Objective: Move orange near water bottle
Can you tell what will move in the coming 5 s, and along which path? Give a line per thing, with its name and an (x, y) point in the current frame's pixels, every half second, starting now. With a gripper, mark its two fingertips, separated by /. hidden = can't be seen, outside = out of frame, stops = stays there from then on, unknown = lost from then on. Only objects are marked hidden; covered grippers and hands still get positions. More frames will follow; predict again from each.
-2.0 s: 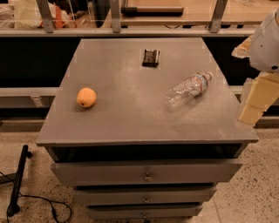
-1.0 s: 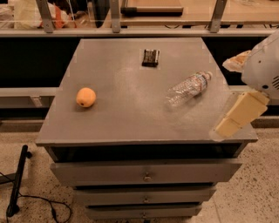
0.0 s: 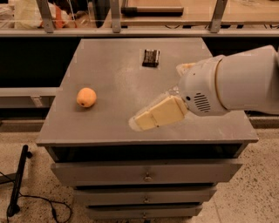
robot gripper with yellow fingers: (132, 125)/(178, 68) (126, 127)/(173, 70) (111, 134)/(160, 78) (96, 138)/(147, 83) (85, 133)/(135, 82) (80, 124)/(125, 78) (77, 118)/(118, 78) (74, 113)/(115, 76) (73, 109)/(114, 73) (71, 113)/(108, 80) (73, 109)/(99, 85)

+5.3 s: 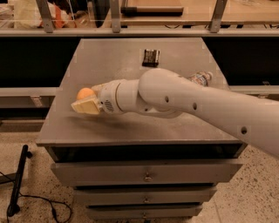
orange: (86, 98) (85, 99) (87, 98) (96, 90) (107, 84) (115, 77) (122, 67) (125, 65) (127, 64) (129, 64) (129, 66)
robot gripper with yellow fingers: (73, 106)/(92, 88) (76, 103)/(92, 90) (78, 102)/(94, 90) (86, 94)/(103, 83) (97, 88)/(115, 78) (105, 80)/(123, 72) (112, 68)/(130, 62) (114, 67)/(133, 61) (116, 66)/(135, 60) (118, 66)/(137, 60) (119, 68)/(138, 61)

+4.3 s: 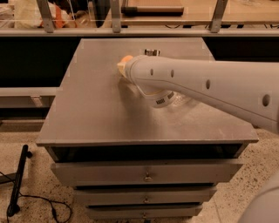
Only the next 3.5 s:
orange: (129, 64) (129, 65) (131, 66) (133, 67) hidden hidden hidden (136, 73)
robot gripper with yellow fingers: (118, 65)/(137, 59) (119, 68)/(138, 61) (120, 68)/(139, 62) (118, 71)/(145, 60) (107, 77)/(157, 52) (101, 80)/(156, 55) (95, 84)/(155, 58) (92, 87)/(154, 60)

